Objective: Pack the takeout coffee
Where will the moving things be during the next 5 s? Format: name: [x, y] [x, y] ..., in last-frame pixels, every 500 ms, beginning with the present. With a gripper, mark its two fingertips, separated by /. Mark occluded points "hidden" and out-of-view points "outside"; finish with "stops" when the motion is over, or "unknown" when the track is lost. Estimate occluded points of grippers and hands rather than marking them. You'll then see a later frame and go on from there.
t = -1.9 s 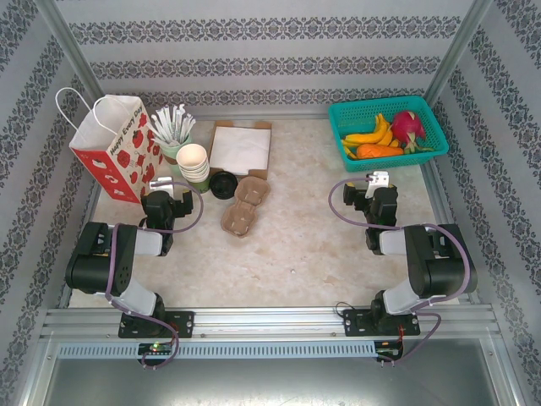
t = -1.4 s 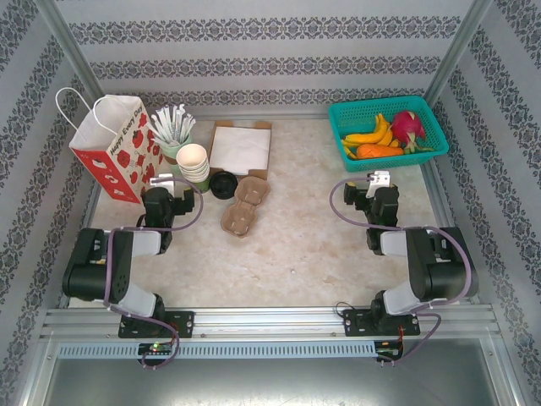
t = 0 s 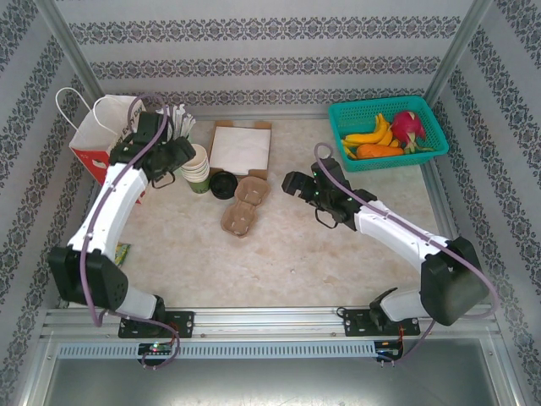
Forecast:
green paper cup: [194, 162] [194, 162] [194, 162] [196, 164] [195, 158] [192, 152] [193, 142] [218, 156] [258, 193] [269, 212] [275, 223]
robot's left gripper: [166, 168]/[187, 153] [174, 161]/[187, 156] [176, 164]/[184, 161] [180, 163]/[180, 163] [180, 158]/[180, 158] [174, 154]/[174, 154] [168, 139]/[168, 139] [203, 155]/[203, 155] [249, 187]/[249, 187] [261, 206]/[261, 206] [265, 213]/[265, 213]
robot's right gripper: [289, 182]/[314, 193] [291, 183]/[316, 195] [294, 181]/[321, 192] [296, 178]/[323, 189] [297, 177]/[324, 189] [296, 177]/[323, 186] [291, 175]/[319, 179] [298, 165]/[324, 173] [310, 176]/[334, 188] [312, 183]/[336, 195] [310, 186]/[334, 198]

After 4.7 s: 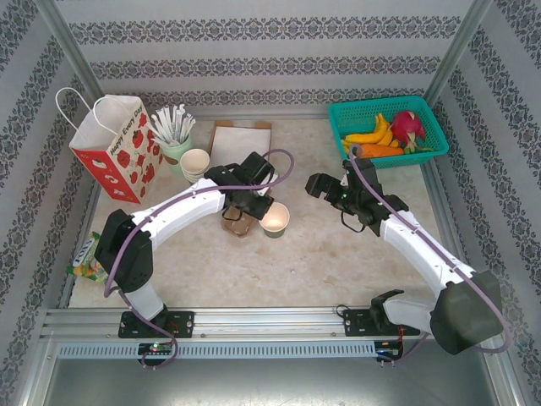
black cup lid: hidden hidden hidden hidden hidden [226, 185] hidden hidden [251, 190] [251, 190] [249, 186]
brown cardboard cup carrier: [246, 206] [246, 206] [246, 206] [246, 206] [246, 206] [246, 206] [246, 206] [249, 206] [258, 211] stops
robot's left gripper: [262, 209]/[262, 209] [265, 213]/[267, 215] [262, 210]/[272, 217] [233, 198]/[252, 198] [214, 198]/[230, 192] [207, 197]/[222, 190] [212, 198]/[227, 192] [218, 197]/[234, 191] [235, 200]/[255, 195] [229, 190]/[243, 185] [233, 191]/[240, 189]
robot's right gripper: [311, 185]/[335, 197] [309, 187]/[333, 199] [307, 188]/[331, 200] [305, 187]/[329, 198] [291, 183]/[315, 188] [286, 180]/[310, 183] [286, 180]/[310, 183] [288, 180]/[312, 183] stops

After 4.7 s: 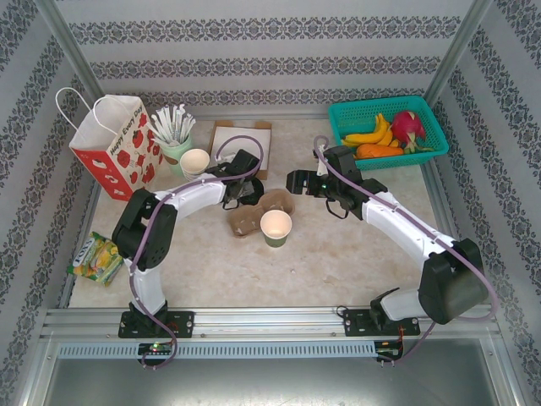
black cup lid: [250, 189] [248, 184] [246, 178] [244, 173] [255, 167] [264, 163] [266, 164] [273, 161] [278, 157] [274, 155] [265, 157]
robot's left gripper: [231, 189]/[242, 185] [235, 189]/[239, 188] [230, 186]/[231, 186] [230, 176]/[231, 176] [245, 162]/[246, 162] [257, 156]/[257, 157] [259, 156]/[259, 156] [254, 147]/[266, 155] [218, 138]/[244, 138] [224, 138]/[244, 133] [239, 147]/[252, 149]
robot's right gripper: [290, 181]/[314, 183] [290, 180]/[315, 182] [291, 180]/[315, 182] [283, 177]/[305, 181] [269, 167]/[282, 169] [272, 165]/[283, 167] [273, 162]/[277, 163] [277, 162]/[280, 161] [288, 149]/[291, 146] [280, 147]/[281, 143] [265, 155]/[265, 152]

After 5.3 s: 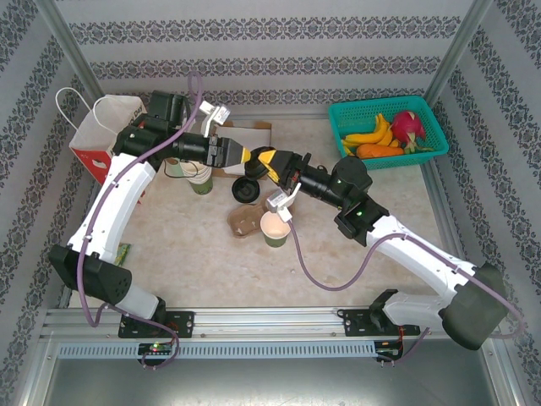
black cup lid: [260, 162] [254, 171] [252, 172] [251, 171] [239, 165] [248, 179] [257, 193] [266, 213] [273, 220] stops
robot's left gripper: [243, 156]/[250, 157] [243, 164]/[247, 166] [244, 169]/[245, 170] [242, 165]/[242, 166] [228, 160]/[228, 160] [227, 169]/[227, 169] [245, 190]/[245, 190] [254, 211]/[254, 211] [262, 217]/[262, 217] stops
robot's right gripper: [261, 160]/[261, 158] [252, 172]/[252, 171] [250, 175]/[250, 173] [251, 174]/[251, 164] [260, 185]/[268, 152] [279, 168]/[311, 156] [302, 182]/[329, 192] [299, 200]/[320, 215] [292, 200]/[310, 215] [282, 209]/[300, 222] [278, 212]/[297, 224]

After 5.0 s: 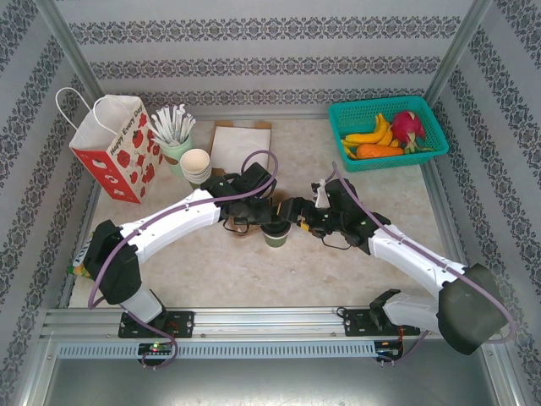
green paper cup: [276, 228] [276, 228] [278, 226] [280, 225] [282, 224] [283, 223] stops
black cup lid: [276, 222] [276, 222] [278, 220] [280, 219] [282, 218] [283, 217] stops
robot's left gripper: [264, 218]/[265, 218] [265, 218]/[265, 218] [266, 218]/[266, 218] [270, 217]/[270, 217] [272, 215]/[272, 215] [273, 215]/[273, 215] [274, 215]/[275, 215] [275, 215]/[275, 215] [275, 215]/[275, 215] [278, 210]/[278, 210] [280, 213]/[280, 213]
robot's right gripper: [278, 212]/[297, 224] [275, 216]/[294, 227] [274, 216]/[293, 226] [291, 206]/[306, 217] [295, 216]/[301, 220] [296, 218]/[300, 221] [298, 220]/[302, 222] [299, 221]/[303, 224] [297, 221]/[303, 225] [303, 203]/[318, 215] [302, 206]/[315, 216]

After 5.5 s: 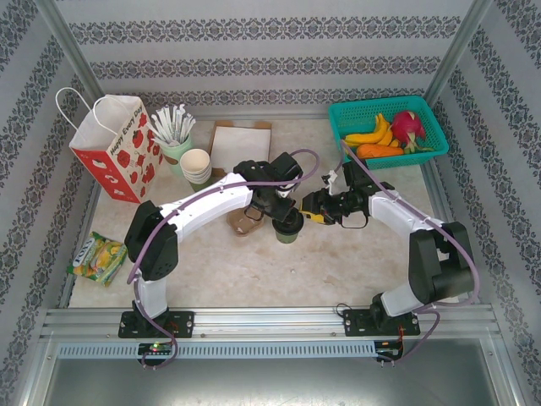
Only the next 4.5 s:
robot's right gripper: [299, 211]/[307, 217] [299, 214]/[306, 219] [292, 207]/[299, 214] [281, 209]/[289, 215] [294, 200]/[306, 209] [310, 198]/[330, 212] [317, 211]/[336, 222] [303, 220]/[318, 228] [298, 221]/[311, 227] [296, 221]/[308, 224]

